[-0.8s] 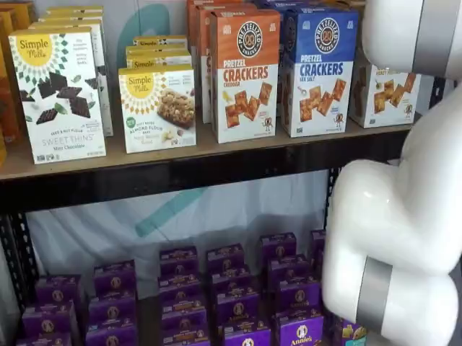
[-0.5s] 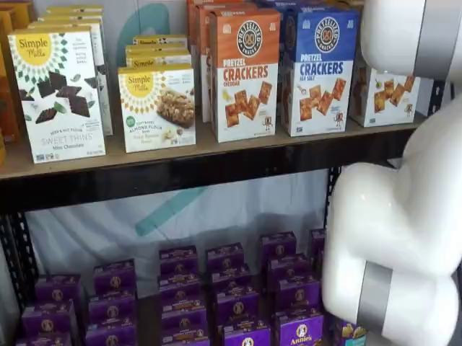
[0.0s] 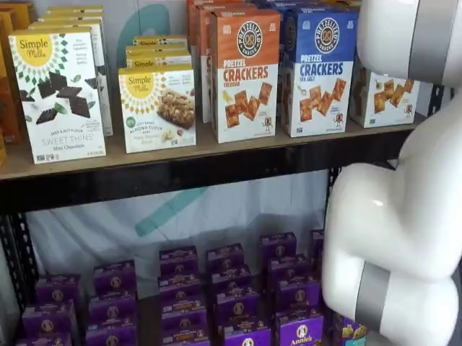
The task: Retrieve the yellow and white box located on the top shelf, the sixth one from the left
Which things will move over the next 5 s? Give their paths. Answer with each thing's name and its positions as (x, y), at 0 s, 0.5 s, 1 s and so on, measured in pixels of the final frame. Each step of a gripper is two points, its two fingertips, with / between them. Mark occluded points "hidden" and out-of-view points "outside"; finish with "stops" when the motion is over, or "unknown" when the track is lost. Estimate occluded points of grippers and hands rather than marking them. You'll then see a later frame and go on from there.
robot gripper: (375, 50)/(435, 47) (371, 50)/(432, 47) (368, 50)/(429, 47) (369, 49)/(430, 47) (371, 48)/(430, 45) (372, 47)/(429, 44) stops

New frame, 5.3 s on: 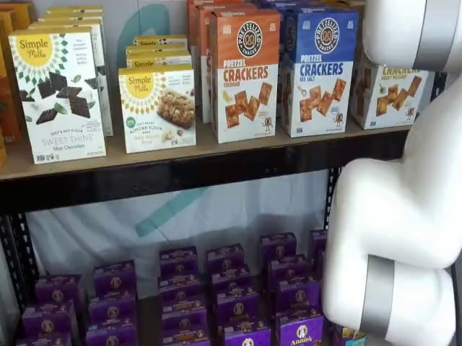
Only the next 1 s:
yellow and white pretzel cracker box: (396, 69) (400, 67) (411, 74)
robot gripper: (378, 45)/(427, 43) (382, 44)/(431, 42) (393, 50)/(443, 48)

